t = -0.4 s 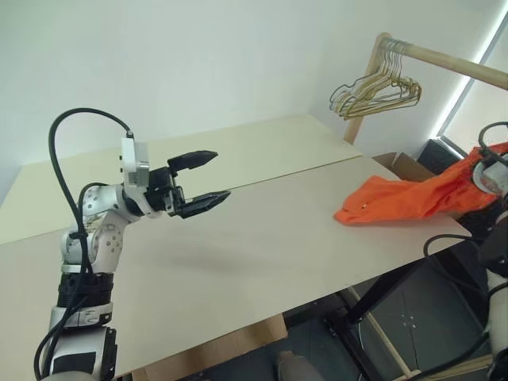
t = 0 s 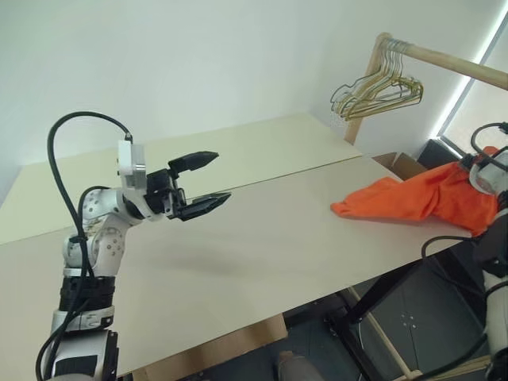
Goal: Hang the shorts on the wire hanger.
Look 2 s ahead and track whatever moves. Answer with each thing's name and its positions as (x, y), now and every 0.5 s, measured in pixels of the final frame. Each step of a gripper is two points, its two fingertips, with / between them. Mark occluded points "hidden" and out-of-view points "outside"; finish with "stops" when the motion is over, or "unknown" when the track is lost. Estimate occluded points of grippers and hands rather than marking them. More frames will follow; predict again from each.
orange shorts: (438, 197) (438, 197) (436, 196) (463, 216) (491, 236)
left gripper: (219, 155)/(231, 194) (216, 148)/(229, 187) (208, 152)/(221, 189) (183, 174)/(200, 204) (158, 197)/(179, 220)

